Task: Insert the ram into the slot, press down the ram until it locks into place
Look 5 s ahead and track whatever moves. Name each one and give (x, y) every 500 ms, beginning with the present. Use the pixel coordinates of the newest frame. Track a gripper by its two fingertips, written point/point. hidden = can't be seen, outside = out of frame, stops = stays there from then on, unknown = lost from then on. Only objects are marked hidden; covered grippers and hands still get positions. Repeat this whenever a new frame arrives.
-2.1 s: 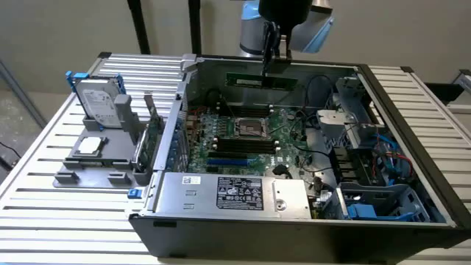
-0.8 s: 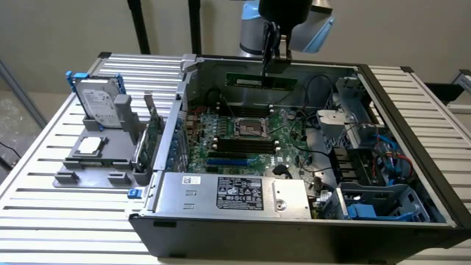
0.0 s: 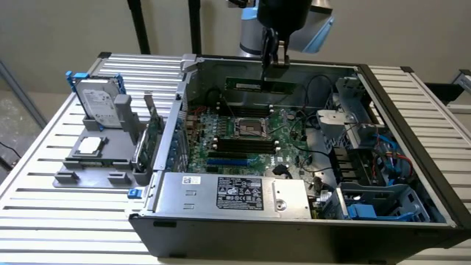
green RAM stick: (260, 85) (257, 89) (254, 93) (253, 97) (252, 101) (252, 105) (251, 109) (251, 113) (251, 116) (251, 120) (250, 123)
gripper: (266, 86)/(266, 87) (263, 89)/(263, 90) (260, 93)/(260, 94) (259, 96)/(259, 97) (258, 100)/(258, 101) (257, 104)/(258, 105) (257, 108)/(257, 109) (256, 111)/(257, 112) (256, 115)/(256, 116) (256, 118)/(256, 119) (255, 122)/(256, 124)

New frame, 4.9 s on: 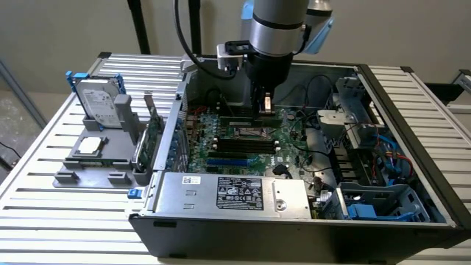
green RAM stick: (250, 122) (250, 126) (250, 130) (249, 133) (249, 135) (249, 136) (248, 138) stops
gripper: (256, 122)/(256, 123) (255, 126)/(255, 127) (255, 129)/(255, 130) (254, 132)/(255, 133) (254, 133)/(254, 134) (253, 134)/(253, 136) (253, 136)/(253, 138) stops

